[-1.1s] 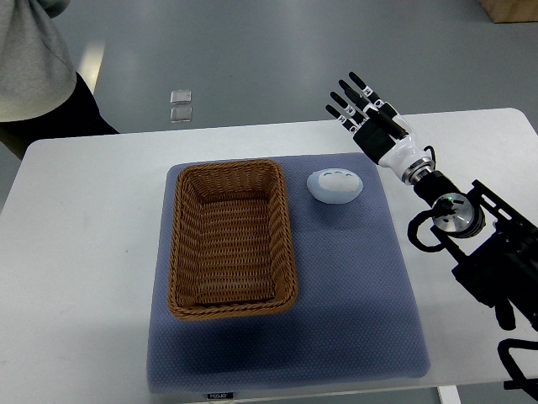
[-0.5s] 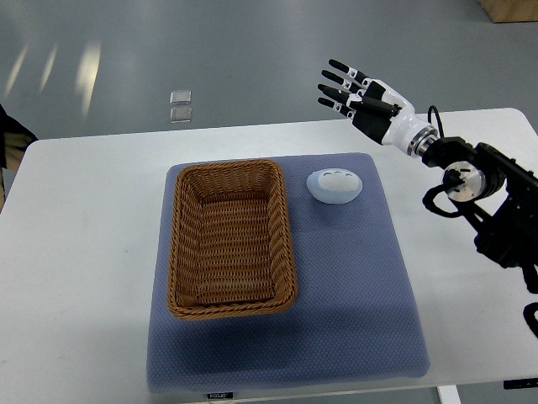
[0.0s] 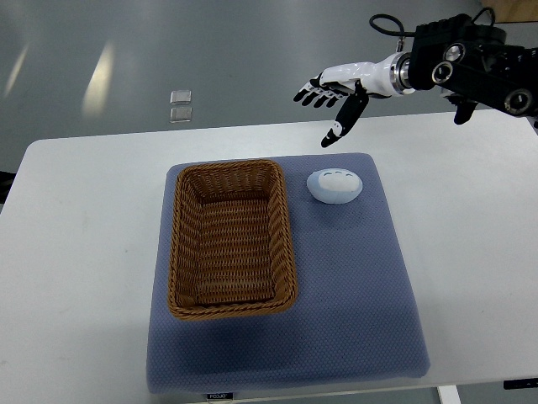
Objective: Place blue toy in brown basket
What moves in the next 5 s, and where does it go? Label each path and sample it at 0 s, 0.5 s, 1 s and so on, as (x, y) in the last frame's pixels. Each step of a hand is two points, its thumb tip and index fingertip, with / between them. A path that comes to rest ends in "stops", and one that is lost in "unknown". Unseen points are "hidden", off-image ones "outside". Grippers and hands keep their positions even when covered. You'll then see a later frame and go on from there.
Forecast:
pale blue plush toy: (335, 186) (335, 186) (335, 186) (337, 185) (327, 163) (266, 158) (235, 192) (250, 207) (249, 211) stops
black and white robot hand: (324, 144)/(296, 98) (320, 184)/(289, 146) (330, 202)/(302, 163) (335, 202)/(315, 168) (321, 169)/(309, 143) (261, 164)/(245, 137) (231, 200)/(213, 172) (246, 217)/(228, 188) (249, 222)/(221, 186) (194, 130)/(176, 78) (331, 58)/(341, 39)

